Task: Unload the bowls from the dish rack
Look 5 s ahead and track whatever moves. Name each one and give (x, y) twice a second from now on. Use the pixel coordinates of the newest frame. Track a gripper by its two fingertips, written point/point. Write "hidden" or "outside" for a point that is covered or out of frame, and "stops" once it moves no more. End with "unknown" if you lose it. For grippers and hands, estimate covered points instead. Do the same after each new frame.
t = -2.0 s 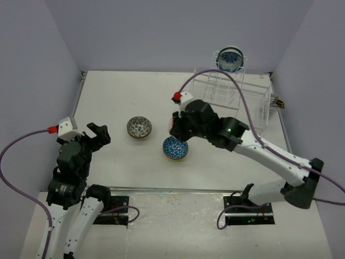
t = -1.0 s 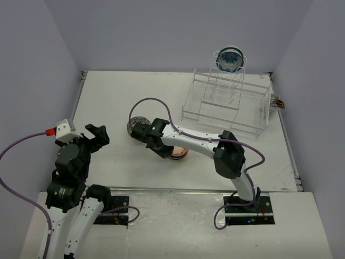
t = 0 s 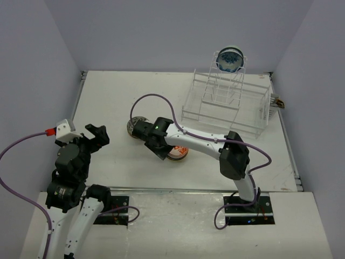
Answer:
blue and white floral bowl: (230, 60) (230, 60) (230, 60) (230, 60) (230, 60) (230, 60) (230, 60) (230, 59) (229, 55) (213, 66) (181, 96)
robot's left gripper: (84, 134)/(103, 126) (84, 134)/(103, 126) (84, 134)/(103, 126) (84, 134)/(104, 126) (86, 134)/(106, 125) (87, 133)/(107, 125) (89, 133)/(108, 126) (89, 133)/(109, 126) (89, 133)/(108, 126) (90, 132)/(110, 125) (95, 86)/(116, 84)
robot's right gripper: (167, 155)/(174, 147) (170, 154)/(170, 153) (168, 152)/(169, 152) (207, 68)/(223, 74) (225, 51)/(225, 68) (231, 46)/(229, 59) (233, 48)/(232, 51) (230, 50)/(230, 51) (233, 47)/(232, 48) (219, 46)/(219, 47) (176, 109)/(176, 108)

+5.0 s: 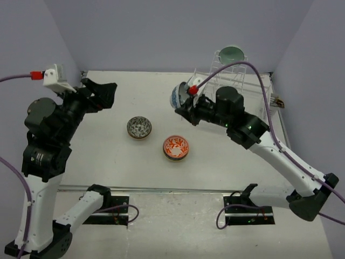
blue and white floral bowl: (181, 96) (172, 132) (165, 129) hidden (135, 107) (136, 117) (137, 121) (138, 123) (140, 124) stops
robot's left gripper: (95, 86)/(116, 83) (148, 115)/(163, 117) (150, 122)/(163, 123) (154, 121)/(154, 121) (131, 111)/(131, 111) (126, 121)/(126, 121) (127, 124)/(127, 124) (128, 125)/(128, 125) (129, 126)/(131, 125) (128, 124)/(131, 123) (129, 126)/(129, 126)
robot's right gripper: (176, 109)/(176, 108) (170, 150)/(170, 149) (165, 143)/(165, 142) (161, 137)/(161, 137) (171, 138)/(182, 117) (204, 139)/(221, 121) (193, 146)/(209, 127) (192, 147)/(207, 128) (189, 146)/(205, 128) (180, 141)/(196, 127) (180, 138)/(197, 125)

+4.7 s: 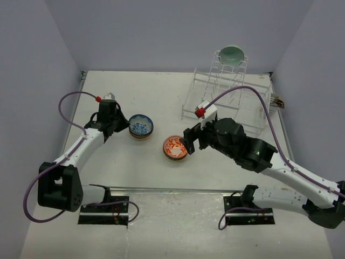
pale green bowl: (231, 56) (231, 56) (231, 56) (231, 56) (231, 56) (232, 55) (233, 52) (232, 45) (227, 43) (193, 91) (163, 132)
robot's left gripper: (128, 124)/(129, 123) (128, 128)/(128, 128) (113, 120)/(130, 113) (95, 125)/(115, 120) (91, 130)/(112, 125) (94, 130)/(114, 125) (94, 130)/(114, 125) (93, 130)/(113, 125) (93, 129)/(113, 123) (110, 88)/(130, 87) (145, 115)/(161, 117)
robot's right gripper: (180, 138)/(197, 125) (180, 137)/(198, 124) (200, 91)/(219, 91) (229, 46)/(233, 64) (239, 36)/(236, 52) (234, 43)/(233, 45) (233, 43)/(233, 45) (232, 34)/(232, 36) (215, 42)/(216, 42) (162, 129)/(162, 128) (164, 147)/(164, 145)

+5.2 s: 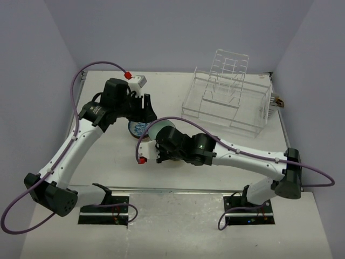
pale green bowl: (161, 131) (155, 124) (149, 121) (145, 115) (142, 117) (140, 120) (141, 122) stops
robot's left gripper: (146, 115)/(156, 117) (145, 119)/(148, 119) (139, 118)/(140, 118) (131, 116)/(132, 115) (132, 121)/(133, 120) (131, 122)/(132, 122) (131, 124)/(133, 123) (131, 124)/(133, 123) (129, 123)/(132, 122) (129, 120)/(129, 120) (128, 125)/(128, 125)
robot's right gripper: (163, 145)/(163, 143) (156, 137)/(156, 135) (152, 135)/(151, 130) (163, 131)/(173, 109) (191, 136)/(208, 116) (186, 142)/(202, 121) (184, 146)/(199, 126) (184, 146)/(198, 126) (183, 147)/(198, 127) stops

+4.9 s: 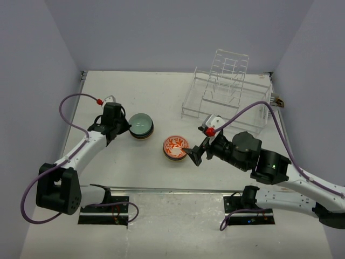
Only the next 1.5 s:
robot's left gripper: (128, 125)/(128, 125) (119, 126)/(130, 120) (76, 117)/(99, 108) (72, 133)/(94, 124)
robot's right gripper: (183, 147)/(197, 128) (188, 133)/(207, 121) (234, 116)/(258, 117) (251, 132)/(274, 135)

